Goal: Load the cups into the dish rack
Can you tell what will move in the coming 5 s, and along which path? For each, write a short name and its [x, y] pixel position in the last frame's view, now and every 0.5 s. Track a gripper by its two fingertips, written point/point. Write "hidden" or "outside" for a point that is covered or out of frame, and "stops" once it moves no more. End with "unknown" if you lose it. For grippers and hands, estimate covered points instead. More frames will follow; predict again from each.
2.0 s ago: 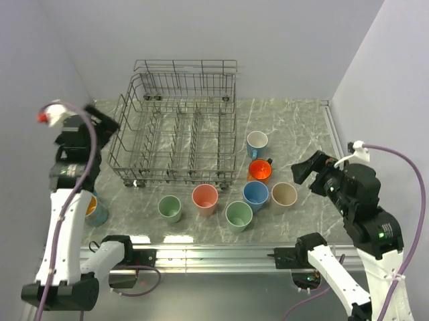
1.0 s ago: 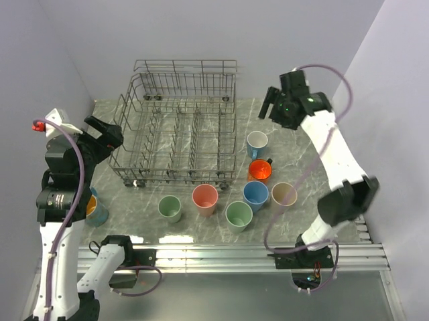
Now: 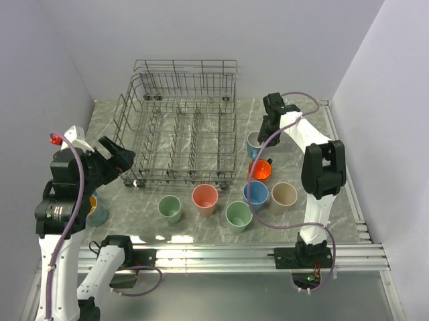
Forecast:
blue mug with red flower: [257, 144] [254, 139] [248, 119] [241, 119] [240, 129] [233, 125] [208, 110] [173, 86] [157, 117] [150, 112] [154, 118]
robot's left gripper: [113, 166]/[133, 152] [111, 166]/[133, 153] [133, 128]/[149, 117] [207, 128]/[210, 122] [226, 125]/[228, 122] [234, 125]/[236, 122] [202, 109]/[209, 104] [154, 78]/[172, 73] [145, 111]/[162, 109] [134, 105]/[151, 101] [145, 117]/[161, 114]
robot's right gripper: [261, 144]/[267, 146] [269, 143]/[270, 143] [274, 104]/[274, 105] [244, 121]/[245, 121] [243, 130]/[244, 130] [242, 131]/[242, 131] [247, 129]/[251, 135] [256, 147]/[263, 153] [260, 163]/[268, 169] stops

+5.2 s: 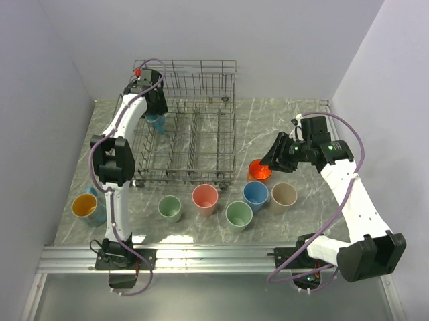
blue butterfly mug with yellow interior: [90, 209] [90, 209] [90, 209] [90, 209] [90, 209] [91, 208] [91, 207] [84, 192] [93, 140] [129, 90] [158, 105]
robot's left gripper: [145, 118]/[162, 114] [134, 103]/[156, 95] [91, 155]/[115, 139] [92, 200]/[113, 181] [94, 202]/[113, 185] [95, 207]/[107, 192] [98, 198]/[98, 198] [91, 188]/[91, 188] [77, 139]/[77, 139] [126, 84]/[126, 84] [160, 96]/[160, 96]
robot's right gripper: [261, 163]/[269, 167] [257, 166]/[265, 170] [248, 172]/[256, 175] [240, 182]/[247, 184] [242, 185]/[249, 188] [242, 188]/[249, 190] [242, 189]/[250, 191] [242, 188]/[250, 191] [240, 186]/[247, 189] [221, 157]/[233, 163] [207, 116]/[210, 125]

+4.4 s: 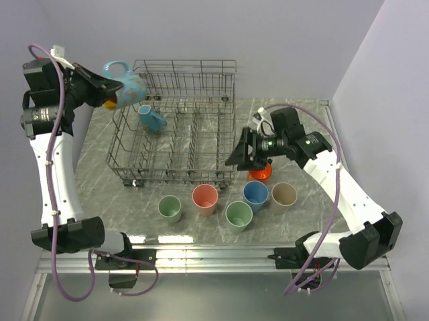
blue butterfly mug with yellow interior: [125, 88] [154, 103] [183, 117] [196, 126] [197, 133] [215, 121] [225, 120] [224, 123] [225, 125] stops
robot's left gripper: [120, 84]/[120, 84] [156, 94]/[156, 94] [174, 114]/[174, 114] [186, 122]/[186, 122] [188, 125]/[188, 124] [157, 152]/[169, 142] [148, 171]/[160, 164] [152, 177]/[164, 170] [154, 179]/[166, 173] [151, 172]/[164, 166] [150, 179]/[161, 174]
robot's right gripper: [226, 164]/[236, 169] [209, 121]/[212, 131] [203, 99]/[208, 104] [193, 108]/[198, 110] [197, 117]/[199, 117] [215, 108]/[218, 109] [226, 109]/[230, 111] [227, 113]/[232, 115] [216, 109]/[234, 118] [231, 91]/[248, 103] [242, 112]/[261, 122]

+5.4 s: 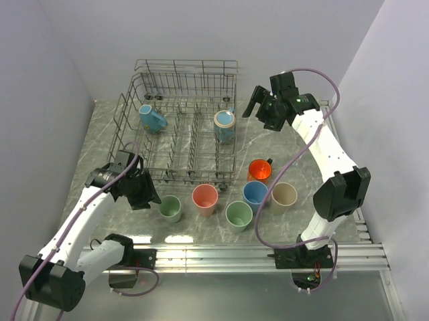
small green cup: [170, 209] [167, 197] [166, 162] [186, 112] [186, 96] [189, 98] [190, 101] [193, 98] [211, 83] [225, 97] [219, 105]
robot's left gripper: [150, 206]/[160, 201] [160, 212]/[160, 212] [154, 164]/[154, 164] [175, 113]/[175, 113] [177, 103]/[177, 103] [178, 105]/[178, 105] [182, 108]/[182, 108] [175, 120]/[185, 112] [153, 154]/[168, 146] [150, 161]/[164, 153] [150, 159]/[164, 151]
robot's right gripper: [244, 116]/[264, 126] [247, 127]/[267, 136] [240, 113]/[260, 120] [201, 96]/[204, 110] [208, 90]/[200, 108] [214, 85]/[201, 101] [194, 90]/[192, 103] [191, 89]/[193, 102] [214, 71]/[225, 81] [224, 84]/[239, 89] [215, 97]/[229, 101]

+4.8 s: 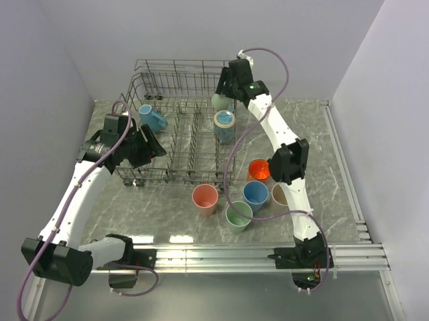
small green cup: [223, 100] [216, 109] stops
pink cup: [205, 199] [205, 199] [205, 199] [205, 199] [205, 199] [205, 200] [204, 148] [211, 126] [212, 117] [212, 116] [215, 115]
robot's left gripper: [151, 160]/[165, 152] [145, 161]/[160, 154] [142, 161]/[157, 155] [174, 184]/[187, 184] [190, 196]/[202, 197] [195, 195]/[195, 195] [187, 136]/[187, 136] [198, 127]/[198, 127] [201, 120]/[201, 120] stops
robot's right gripper: [218, 90]/[233, 94] [209, 102]/[226, 104] [213, 97]/[233, 99] [264, 54]/[289, 64] [274, 113]/[299, 122] [281, 114]/[306, 124] [243, 103]/[252, 114] [238, 107]/[234, 121] [231, 111]/[225, 125] [229, 109]/[222, 123] [226, 107]/[220, 119]

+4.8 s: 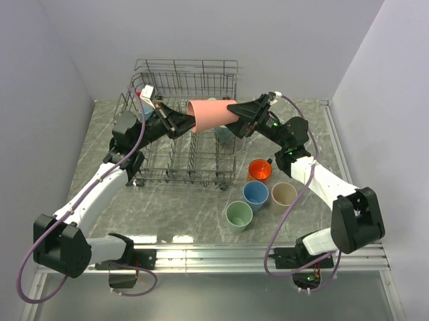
pink cup: [212, 115] [221, 114] [223, 116] [213, 138] [214, 146] [217, 152] stops
large green cup: [239, 216] [239, 216] [239, 216] [239, 216] [239, 216] [239, 216] [239, 216] [239, 216] [239, 216] [239, 218] [228, 204]
robot's left gripper: [201, 119]/[201, 119] [198, 139]/[205, 131] [168, 165]/[180, 157] [159, 176]/[172, 168] [159, 175]/[173, 169] [160, 173]/[175, 168] [160, 172]/[175, 167] [162, 170]/[177, 167] [192, 189]/[206, 192] [225, 220]/[238, 223] [232, 212]/[232, 212]
robot's right gripper: [227, 107]/[221, 119] [228, 110]/[228, 122] [229, 105]/[243, 111] [205, 135]/[222, 133] [209, 140]/[226, 139] [208, 151]/[225, 149] [213, 152]/[233, 151] [222, 141]/[248, 142] [271, 160]/[297, 169] [285, 180]/[309, 188] [285, 189]/[307, 194]

